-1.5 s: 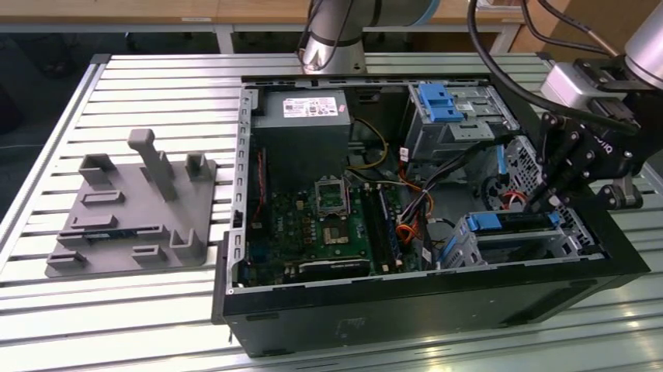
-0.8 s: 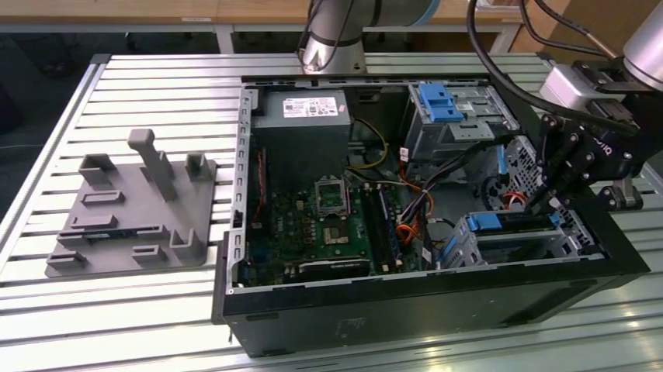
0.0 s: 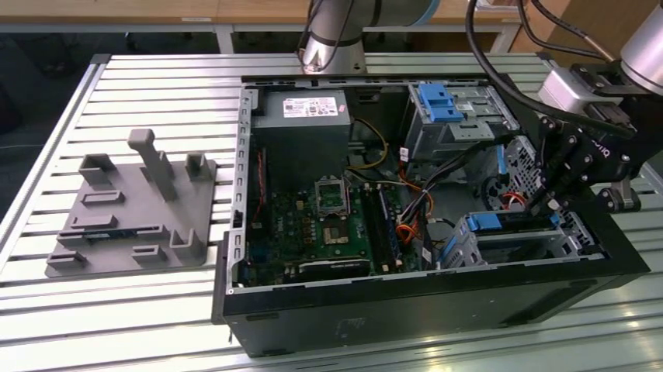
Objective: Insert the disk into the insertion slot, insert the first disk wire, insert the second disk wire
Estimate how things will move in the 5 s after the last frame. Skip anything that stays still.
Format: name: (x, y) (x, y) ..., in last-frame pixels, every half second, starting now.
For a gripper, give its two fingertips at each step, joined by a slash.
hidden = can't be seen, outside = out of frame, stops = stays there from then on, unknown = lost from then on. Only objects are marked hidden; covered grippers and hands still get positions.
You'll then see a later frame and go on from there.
gripper: (535, 210)/(538, 215) (535, 210)/(538, 215) (534, 211)/(537, 215) (533, 212)/(536, 216) (533, 212)/(536, 217) (532, 214)/(534, 218) (531, 214)/(534, 219) (537, 199)/(546, 214) (546, 185)/(556, 199) (549, 180)/(559, 194) (549, 180)/(559, 194)

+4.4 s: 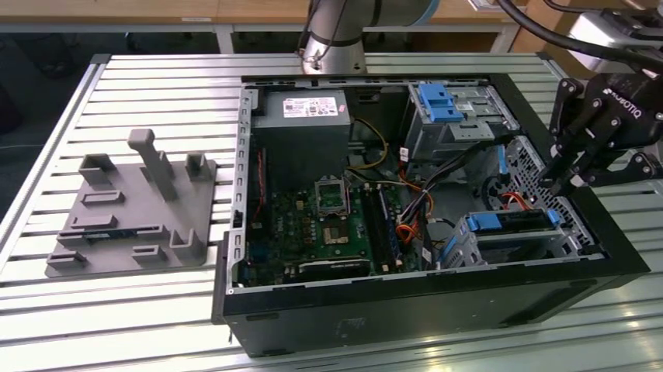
gripper: (549, 180)/(559, 194) (549, 180)/(559, 194) (549, 180)/(559, 194) (549, 180)/(559, 194) (540, 167)/(549, 181) (532, 157)/(541, 170) (532, 159)/(541, 171) (528, 156)/(538, 167) (523, 154)/(533, 164) (513, 155)/(523, 164) (504, 156)/(513, 164)

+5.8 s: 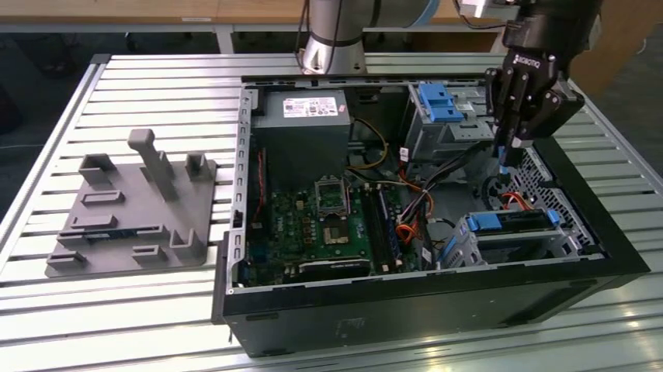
gripper: (498, 159)/(507, 167) (497, 161)/(507, 167) (494, 160)/(503, 166) (495, 162)/(505, 168) (496, 164)/(507, 170) (497, 166)/(508, 171) (496, 168)/(506, 173) (495, 170)/(505, 175) (493, 172)/(502, 177) stops

